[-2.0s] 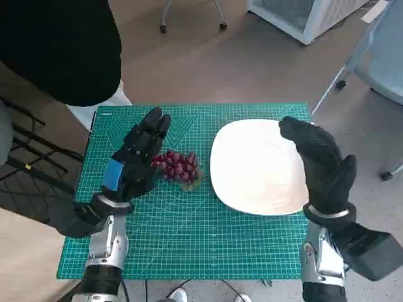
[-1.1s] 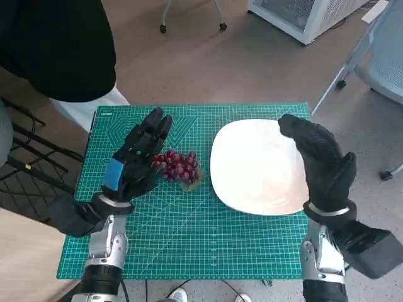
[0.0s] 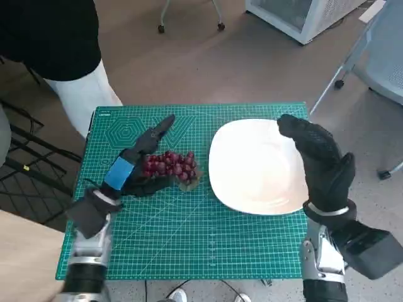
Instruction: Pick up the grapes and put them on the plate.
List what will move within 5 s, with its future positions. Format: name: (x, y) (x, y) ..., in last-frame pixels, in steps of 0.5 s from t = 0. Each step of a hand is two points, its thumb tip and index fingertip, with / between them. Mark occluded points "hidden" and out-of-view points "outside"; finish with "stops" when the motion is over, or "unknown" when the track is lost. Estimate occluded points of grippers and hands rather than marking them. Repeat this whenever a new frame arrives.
left black-gloved robot hand: (173, 180)/(173, 116) (175, 191)/(181, 127) (178, 193)/(186, 132) (181, 192)/(188, 134) (184, 189)/(192, 137) (184, 182)/(193, 148) (183, 177)/(194, 151) (182, 175)/(193, 150) stops

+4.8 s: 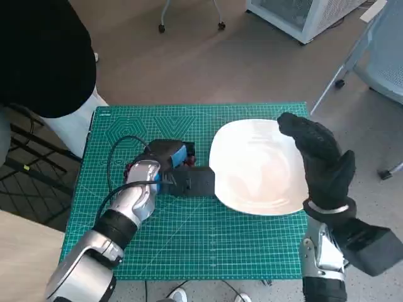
bunch of red grapes: (167, 165) (167, 165) (165, 163) (163, 158) (162, 146) (165, 142) (185, 142) (215, 142) (253, 144) (258, 148) (256, 148)
left black-gloved robot hand: (180, 173)/(192, 152) (180, 173)/(192, 152) (178, 171)/(190, 149) (175, 167)/(189, 144) (171, 157)/(192, 130) (173, 155)/(198, 123) (192, 156)/(219, 123) (220, 158)/(251, 125) (261, 159)/(292, 128) (267, 163)/(298, 137) (268, 164)/(297, 138)
right black-gloved robot hand: (351, 152)/(280, 120) (349, 152)/(279, 120) (349, 152)/(279, 120) (348, 152)/(278, 120) (348, 152)/(277, 120) (348, 152)/(278, 120) (354, 155)/(283, 121) (362, 160)/(290, 124) (384, 169)/(308, 127) (394, 173)/(318, 129) (392, 172)/(317, 127)

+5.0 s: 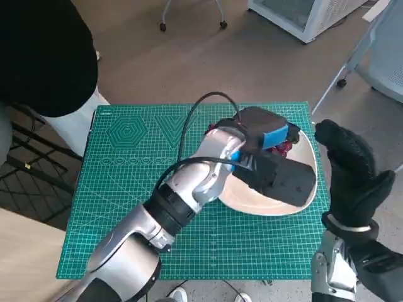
bunch of red grapes: (256, 148) (264, 169) (262, 169) (268, 171) stops
left black-gloved robot hand: (268, 164)/(297, 138) (277, 165)/(303, 122) (266, 160)/(298, 109) (221, 145)/(219, 87) (198, 150)/(195, 99) (178, 155)/(175, 109) (175, 159)/(174, 111) (172, 162)/(173, 113) (171, 164)/(173, 115) (169, 166)/(171, 117) (166, 164)/(167, 116)
right black-gloved robot hand: (392, 172)/(317, 127) (388, 171)/(314, 126) (383, 169)/(311, 126) (373, 164)/(303, 123) (368, 160)/(297, 122) (363, 158)/(292, 121) (358, 157)/(288, 121) (353, 156)/(283, 122) (346, 154)/(278, 121) (333, 148)/(268, 118) (325, 148)/(262, 120)

